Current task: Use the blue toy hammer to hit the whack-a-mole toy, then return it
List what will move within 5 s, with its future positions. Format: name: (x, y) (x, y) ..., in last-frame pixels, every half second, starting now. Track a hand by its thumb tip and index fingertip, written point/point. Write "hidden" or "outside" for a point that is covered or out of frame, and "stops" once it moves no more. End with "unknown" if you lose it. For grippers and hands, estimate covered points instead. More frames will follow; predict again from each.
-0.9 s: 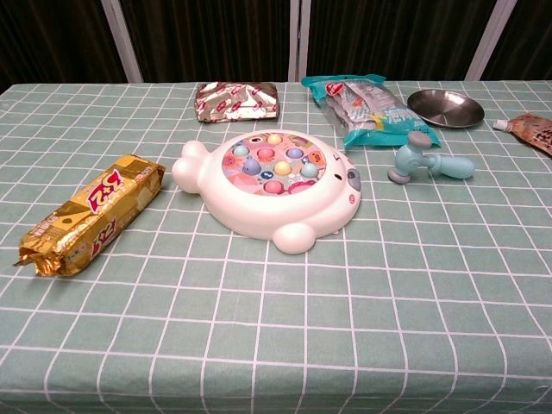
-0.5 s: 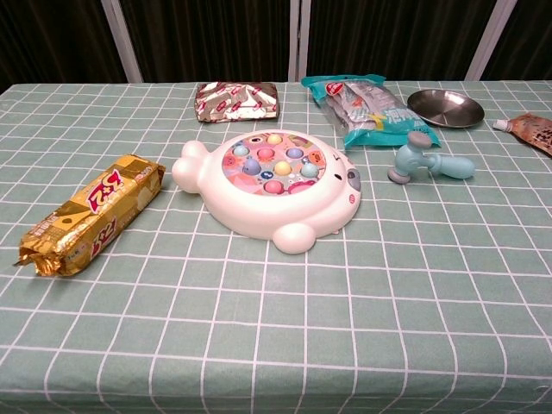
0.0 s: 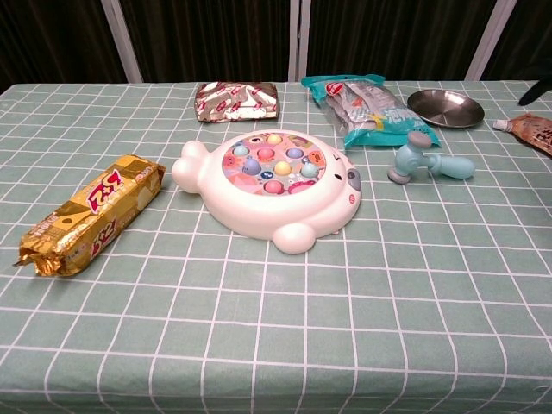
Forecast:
blue toy hammer: (429, 161) (429, 161) (429, 161) (429, 161) (429, 162) (427, 157) (414, 132) (362, 124) (332, 130) (316, 142) (302, 139)
five-fingered robot hand: (550, 138)/(520, 103) (446, 163)/(417, 122) (432, 168)/(425, 154) (427, 167)/(426, 154) (426, 166)/(426, 155) (423, 161)/(423, 149) (411, 138)/(408, 124) (357, 131)/(350, 116) (325, 136)/(319, 122) (308, 148)/(304, 134) (294, 146)/(290, 130)

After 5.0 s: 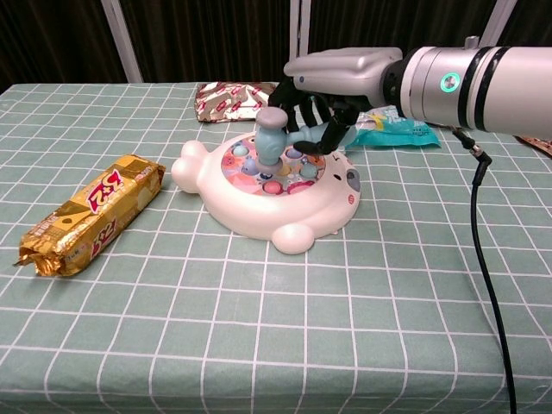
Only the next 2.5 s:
blue toy hammer: (302, 139) (312, 125) (320, 122) (348, 115) (409, 126) (429, 156)
five-fingered robot hand: (294, 146)/(290, 130) (304, 133)/(300, 118) (311, 130)/(308, 115) (341, 122)/(337, 107) (401, 132)/(399, 119) (423, 162)/(423, 148)

